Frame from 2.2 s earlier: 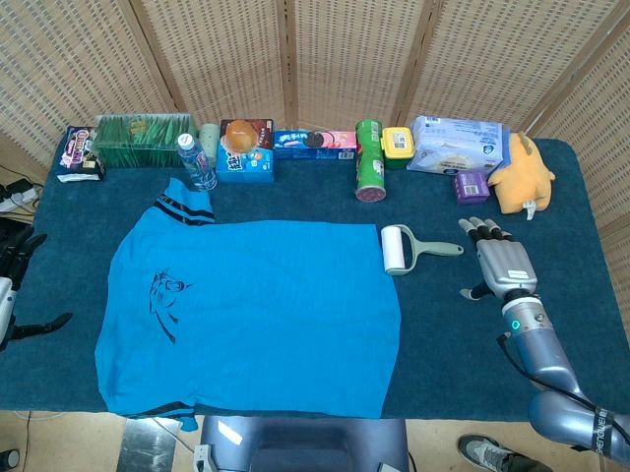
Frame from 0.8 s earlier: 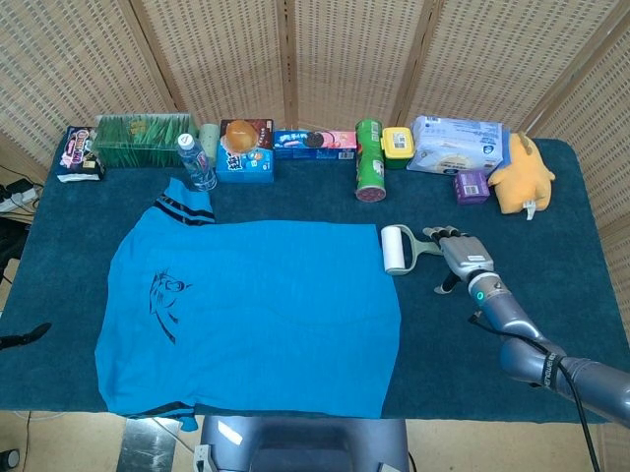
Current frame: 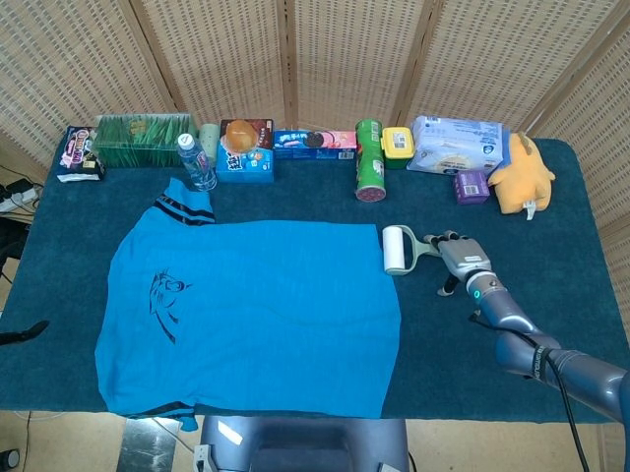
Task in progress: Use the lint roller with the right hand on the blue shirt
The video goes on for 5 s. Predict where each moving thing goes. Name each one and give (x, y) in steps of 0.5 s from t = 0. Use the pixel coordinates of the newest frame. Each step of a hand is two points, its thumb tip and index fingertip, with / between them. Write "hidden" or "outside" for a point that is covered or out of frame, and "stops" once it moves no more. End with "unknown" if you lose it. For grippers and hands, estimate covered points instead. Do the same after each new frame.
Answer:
right robot hand: (438, 292)/(425, 238) (439, 279)/(432, 243) (442, 259)/(435, 238) (440, 256)/(431, 235) (437, 261)/(427, 238) (436, 270)/(426, 239) (435, 267)/(429, 240) (434, 268)/(428, 242) (432, 271)/(426, 243) (430, 263)/(425, 244) (429, 255)/(423, 241)

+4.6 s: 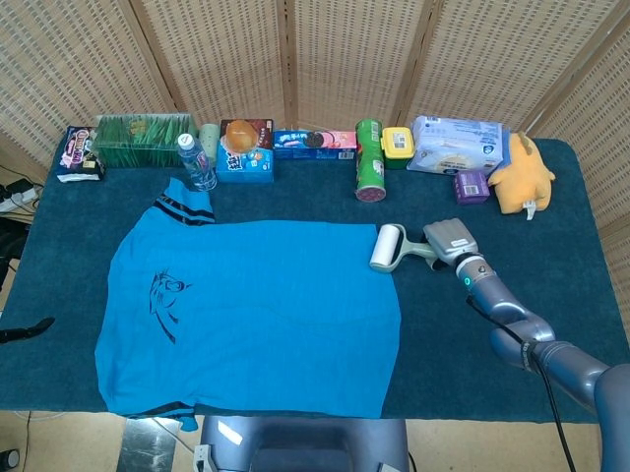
green and white lint roller: (402, 249) (402, 246) (402, 243) (399, 242) (392, 247) (385, 255) (377, 271) (367, 277) (349, 278) (326, 280) (305, 282)
left robot hand: (54, 319)/(25, 241) (53, 318)/(24, 240) (55, 318)/(25, 240) (58, 318)/(29, 240) (63, 320)/(33, 241) (64, 321)/(33, 243) (55, 325)/(21, 247) (48, 329)/(14, 252) (47, 331)/(12, 254) (46, 333)/(10, 257) (46, 335)/(11, 260)
right robot hand: (429, 260)/(424, 244) (428, 254)/(423, 240) (429, 250)/(422, 236) (427, 248)/(421, 234) (421, 251)/(415, 237) (413, 257)/(405, 242) (402, 268)/(391, 256) (394, 272)/(383, 263) (383, 264)/(361, 264) (363, 257)/(336, 265) (339, 254)/(315, 267)

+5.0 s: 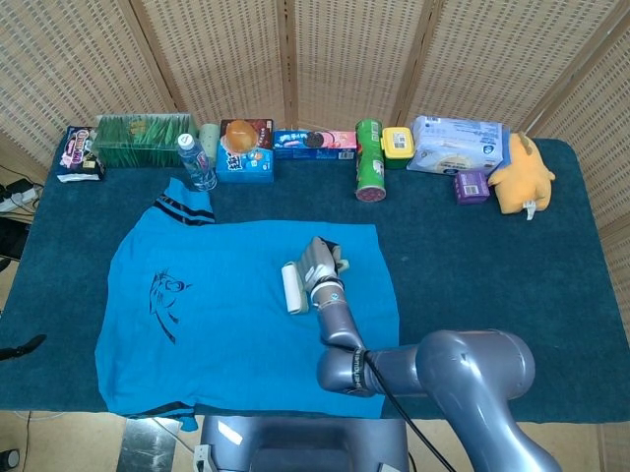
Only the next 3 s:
green and white lint roller: (305, 282) (297, 284) (332, 276) (381, 262) (377, 252) (428, 251) (467, 258)
left robot hand: (46, 335)/(11, 260) (52, 337)/(19, 260) (61, 334)/(31, 257) (68, 328)/(42, 252) (66, 327)/(41, 250) (57, 329)/(30, 252) (72, 325)/(48, 246)
right robot hand: (339, 254)/(315, 267) (331, 255)/(307, 269) (365, 247)/(342, 260) (415, 234)/(391, 247) (419, 231)/(392, 235) (455, 235)/(437, 224) (492, 240)/(471, 203)

